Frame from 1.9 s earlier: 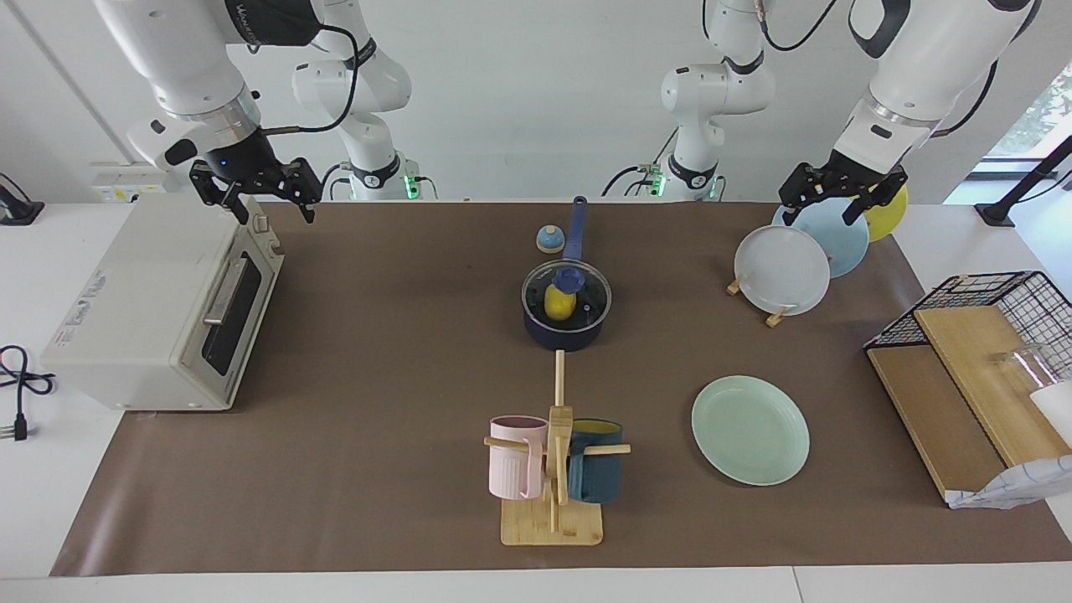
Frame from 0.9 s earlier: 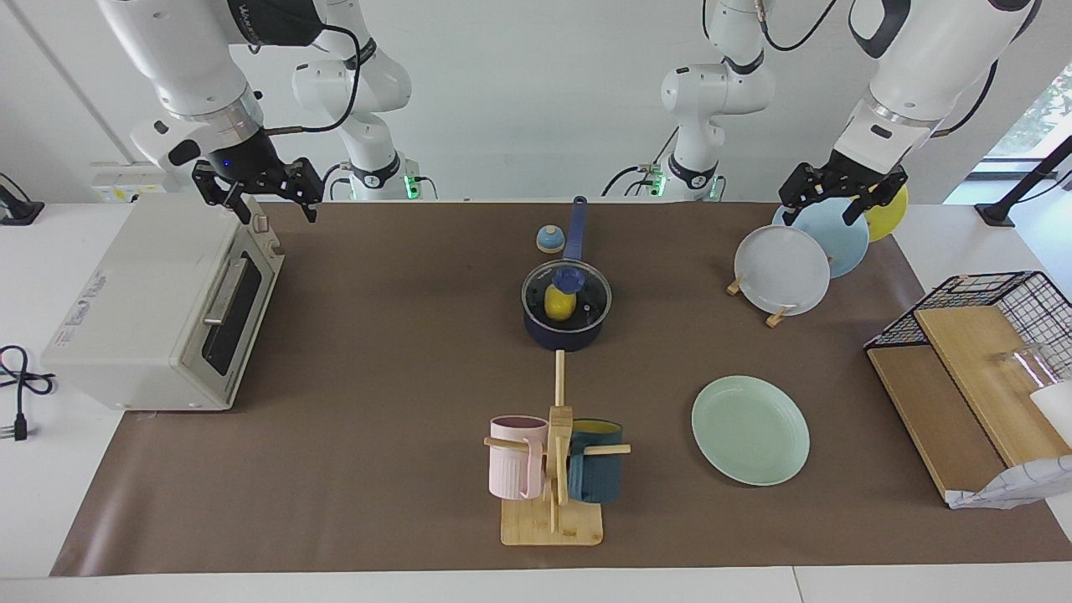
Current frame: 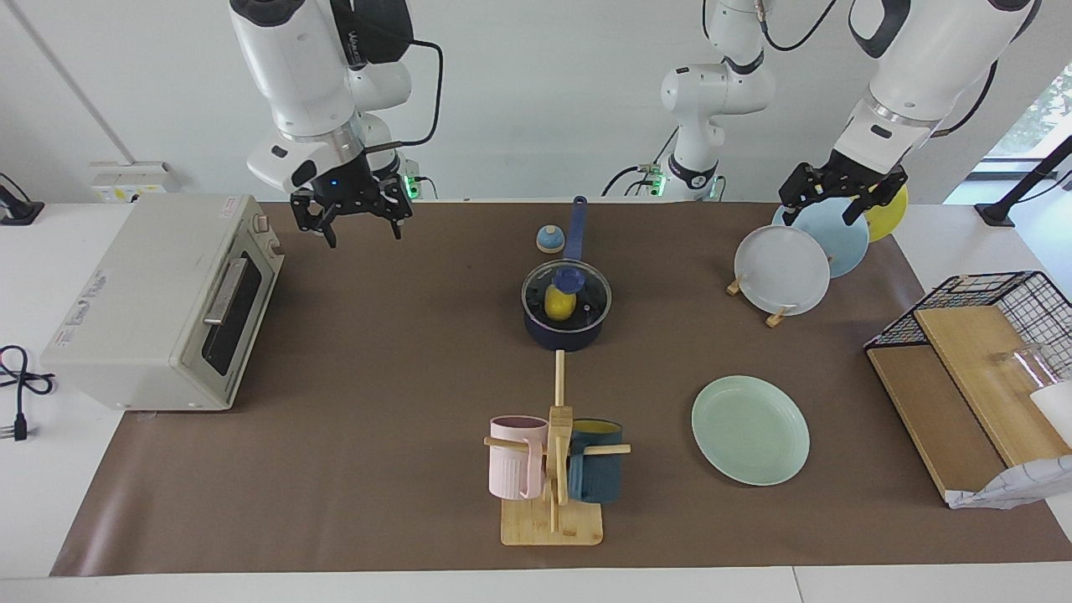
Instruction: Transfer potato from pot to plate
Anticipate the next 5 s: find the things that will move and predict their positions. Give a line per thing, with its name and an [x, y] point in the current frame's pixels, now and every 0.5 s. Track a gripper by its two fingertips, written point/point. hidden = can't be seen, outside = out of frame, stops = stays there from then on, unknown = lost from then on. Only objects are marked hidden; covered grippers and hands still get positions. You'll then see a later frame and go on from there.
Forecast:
glass lid with blue knob: [566, 295] [566, 295] [566, 295] [566, 295] [566, 295] [566, 295] [566, 295] [565, 294] [546, 296] [477, 327] [415, 350]
robot's left gripper: [791, 222]/[846, 221] [791, 222]/[846, 221] [791, 222]/[846, 221] [791, 222]/[846, 221] [791, 222]/[846, 221] [788, 221]/[844, 221] [787, 221]/[843, 221] [788, 221]/[844, 221] [785, 223]/[841, 223] [706, 227]/[761, 225] [585, 266]/[634, 264]
robot's right gripper: [340, 245]/[399, 237] [437, 269]/[493, 264] [523, 261]/[576, 256] [551, 283]/[599, 277] [548, 294]/[594, 288] [550, 291]/[592, 285] [553, 291]/[585, 287] [553, 291]/[585, 287] [538, 286]/[571, 281] [453, 325]/[488, 316] [375, 352]/[410, 341]

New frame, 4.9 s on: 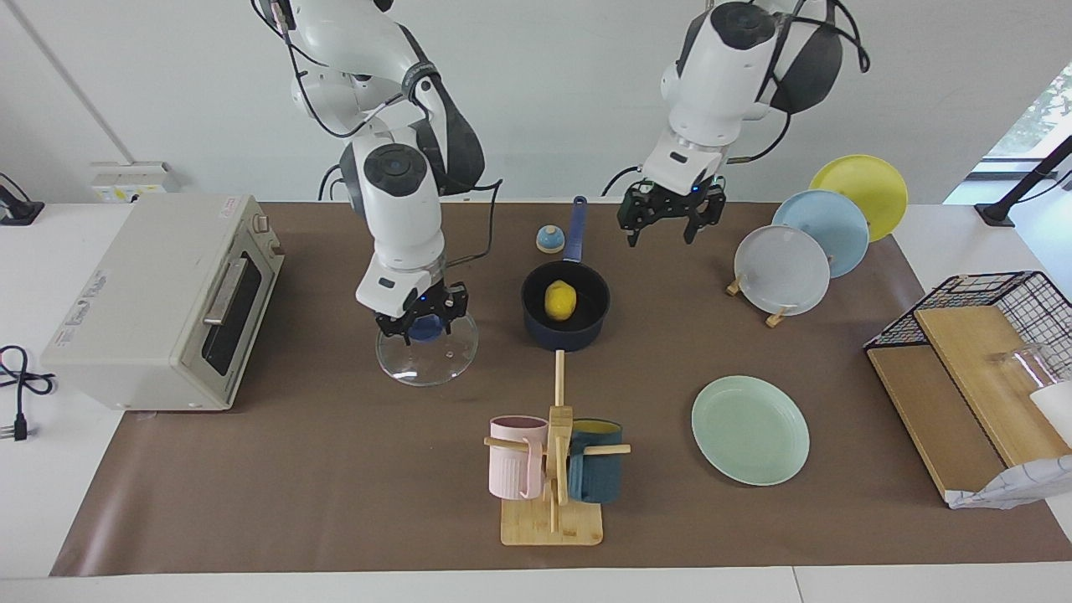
glass lid with blue knob: [425, 347] [364, 363] [340, 370] stops
yellow potato: [559, 301] [559, 301] [559, 301] [559, 301] [559, 301] [559, 303] [559, 303] [573, 289] [642, 297] [733, 356] [754, 404]
robot's left gripper: [601, 256]/[650, 253] [557, 303]/[602, 300] [546, 303]/[589, 297] [541, 306]/[582, 299] [536, 304]/[577, 297] [536, 303]/[576, 296] [542, 303]/[570, 298] [544, 295]/[573, 289] [615, 280]/[648, 274] [734, 350]/[769, 348] [737, 414]/[771, 413]
robot's right gripper: [387, 348]/[423, 338] [325, 368]/[360, 355] [324, 368]/[357, 355] [318, 367]/[351, 355] [308, 366]/[355, 348] [324, 332]/[376, 315] [307, 273]/[366, 259] [263, 233]/[324, 225] [265, 233]/[325, 229] [259, 230]/[320, 226] [252, 230]/[313, 227]

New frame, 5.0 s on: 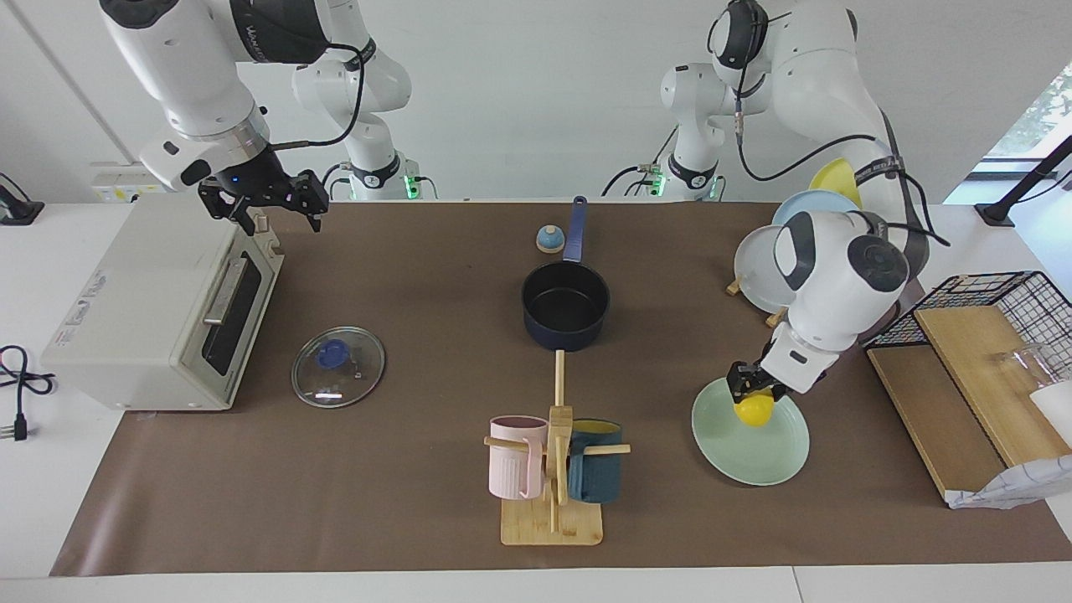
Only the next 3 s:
robot's left gripper: [737, 414]/[770, 412] [737, 418]/[769, 416] [742, 412]/[791, 411] [792, 348]/[848, 346] [818, 235]/[878, 231] [795, 224]/[851, 221] [796, 215]/[852, 213]

